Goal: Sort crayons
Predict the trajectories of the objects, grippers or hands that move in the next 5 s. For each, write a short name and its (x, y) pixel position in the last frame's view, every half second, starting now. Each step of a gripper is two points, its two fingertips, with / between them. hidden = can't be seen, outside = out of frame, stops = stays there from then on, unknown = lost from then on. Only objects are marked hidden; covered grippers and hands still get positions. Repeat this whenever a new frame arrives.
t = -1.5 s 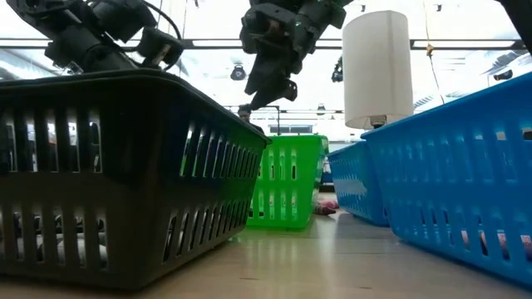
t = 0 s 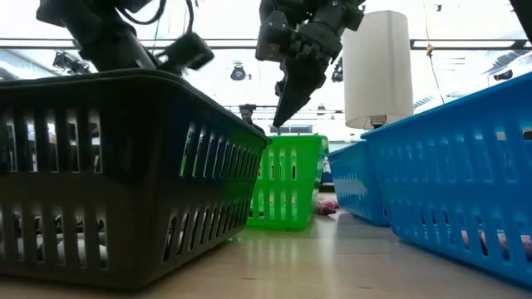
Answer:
white crayon: hidden hidden hidden hidden hidden hidden hidden (213, 10) (217, 50) (197, 58) (176, 66)
robot's left gripper: (180, 160)/(197, 149) (199, 183)/(216, 172) (197, 196)/(214, 189) (187, 208)/(204, 204) (183, 210)/(189, 209) (199, 184)/(199, 184) (240, 79)/(241, 78) (241, 9)/(241, 7) (252, 67)/(253, 65) (219, 76)/(219, 73) (178, 92)/(177, 89)
robot's right gripper: (281, 118)/(278, 126) (296, 141)/(293, 148) (286, 125)/(284, 133) (290, 125)/(287, 134) (294, 115)/(291, 123) (306, 115)/(303, 123) (298, 92)/(295, 103) (295, 75)/(291, 87) (294, 73)/(290, 85) (298, 70)/(292, 82) (292, 70)/(287, 82)

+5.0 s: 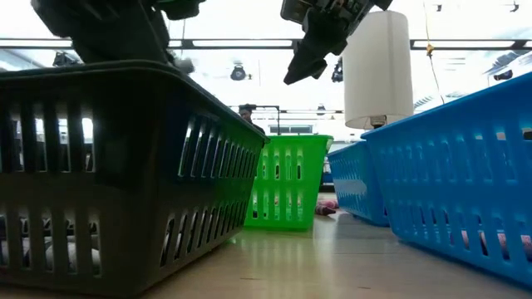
robot's left gripper: (178, 92)/(177, 89) (189, 119)/(180, 92) (211, 100)/(210, 84) (244, 124)/(244, 118) (212, 163)/(213, 159) (219, 181)/(230, 175) (204, 188)/(216, 184) (201, 200)/(214, 198) (182, 203)/(195, 203) (190, 182)/(200, 181) (201, 163)/(202, 160)
robot's right gripper: (292, 70)/(287, 82) (294, 73)/(290, 84) (295, 73)/(290, 85) (307, 91)/(304, 101) (309, 101)/(308, 107) (308, 85)/(308, 91) (302, 80)/(302, 87) (304, 80)/(303, 88) (304, 79)/(303, 87) (312, 85)/(310, 92) (299, 68)/(297, 78)

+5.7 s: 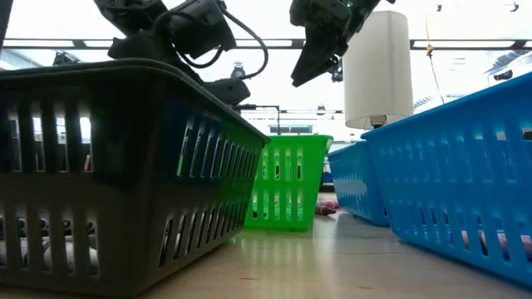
robot's left gripper: (221, 185)/(230, 182) (207, 202)/(217, 200) (194, 206)/(204, 205) (202, 190)/(214, 186) (211, 185)/(224, 181) (207, 198)/(220, 197) (202, 207)/(215, 206) (208, 207)/(208, 207) (210, 157)/(211, 157) (254, 72)/(256, 69) (263, 115)/(263, 113)
robot's right gripper: (294, 78)/(295, 85) (295, 75)/(295, 84) (299, 76)/(299, 86) (297, 75)/(297, 84) (296, 73)/(295, 83) (297, 74)/(296, 83) (297, 74)/(296, 83) (297, 74)/(296, 83) (297, 74)/(297, 83) (311, 81)/(310, 88) (311, 74)/(309, 82)

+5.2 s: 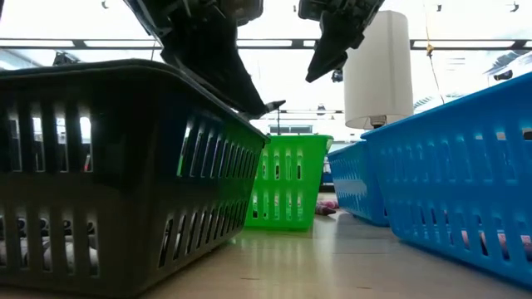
dark-tipped grey crayon: (260, 110) (273, 208) stops
robot's left gripper: (264, 119)/(264, 117) (223, 123)/(220, 111) (128, 104)/(113, 93) (48, 113)/(26, 101) outside outside outside outside outside (14, 210)/(12, 210) (46, 163)/(44, 163)
robot's right gripper: (311, 72)/(309, 81) (303, 71)/(302, 79) (277, 60)/(280, 67) (261, 63)/(266, 70) (253, 61)/(260, 68) (250, 58)/(256, 66) (249, 57)/(255, 65) (249, 56)/(255, 64) (248, 54)/(253, 63) (248, 51)/(252, 61) (255, 53)/(256, 64)

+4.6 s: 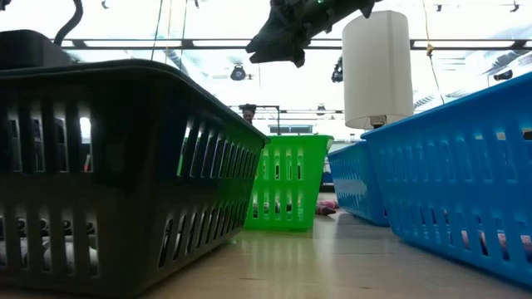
white crayon: hidden hidden (123, 78) (185, 101) hidden hidden hidden hidden hidden hidden hidden
robot's left gripper: (12, 207)/(10, 207) (47, 150)/(45, 149) (108, 85)/(106, 84) (159, 145)/(147, 135) (198, 119)/(199, 110) (232, 145)/(242, 140) (219, 183)/(233, 180) (209, 202)/(230, 200) (206, 206)/(222, 205) (210, 206)/(210, 206) (226, 169)/(227, 169)
robot's right gripper: (248, 51)/(252, 61) (257, 55)/(258, 66) (260, 57)/(260, 67) (281, 68)/(278, 78) (289, 86)/(287, 93) (324, 104)/(325, 108) (330, 82)/(333, 86) (328, 80)/(330, 84) stops

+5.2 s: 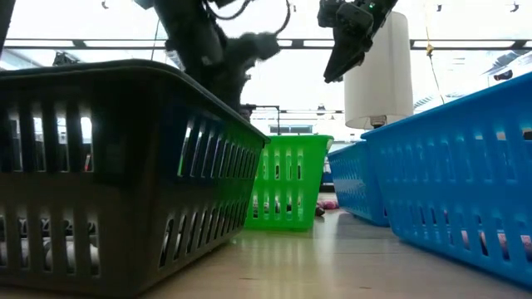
dark-tipped grey crayon: hidden (263, 106) (274, 205) (279, 213) stops
robot's left gripper: (245, 141)/(245, 141) (268, 115)/(268, 114) (264, 126)/(266, 118) (269, 133)/(277, 125) (247, 161)/(260, 155) (239, 184)/(255, 182) (238, 200)/(255, 199) (228, 200)/(245, 200) (223, 207)/(239, 209) (229, 207)/(230, 208) (245, 140)/(246, 140)
robot's right gripper: (325, 78)/(326, 82) (323, 76)/(324, 81) (322, 76)/(323, 80) (322, 75)/(323, 80) (319, 73)/(320, 78) stops

